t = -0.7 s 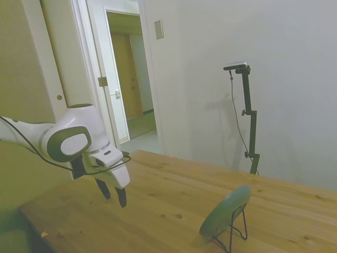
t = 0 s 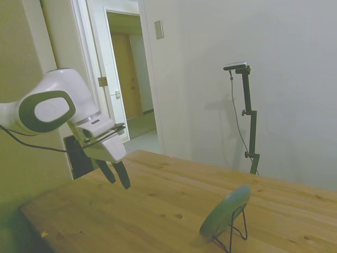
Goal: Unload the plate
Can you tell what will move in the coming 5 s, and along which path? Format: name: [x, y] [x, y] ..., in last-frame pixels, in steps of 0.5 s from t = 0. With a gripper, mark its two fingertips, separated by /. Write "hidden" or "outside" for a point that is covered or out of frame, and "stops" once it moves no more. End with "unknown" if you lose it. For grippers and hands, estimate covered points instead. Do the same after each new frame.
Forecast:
green plate: [225, 212] [225, 212] [225, 212] [225, 212] [225, 212] [225, 212] [225, 212] [225, 212] [224, 210] [222, 202] [220, 185]
black wire plate stand: [229, 230] [229, 230] [229, 230] [229, 230] [229, 230] [229, 230] [229, 230] [229, 230] [226, 227] [220, 222] [224, 226]
gripper: [127, 188]/[113, 183] [156, 184]/[142, 177] [203, 190]/[184, 182] [214, 193]/[193, 185] [251, 203]/[226, 194] [257, 209]/[232, 200] [256, 210]/[232, 201] [247, 205]/[230, 199] [240, 202]/[234, 200] [237, 198]/[237, 198] [235, 176]/[235, 176]

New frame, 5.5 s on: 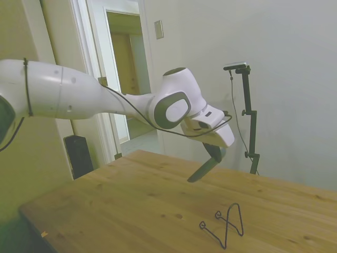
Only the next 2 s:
green plate: [207, 164] [203, 174] [199, 184] [197, 188] [197, 189]
gripper: [219, 160]/[219, 160] [213, 172]/[213, 172] [211, 193]/[211, 193] [212, 196]/[212, 196] [214, 194]/[211, 192]

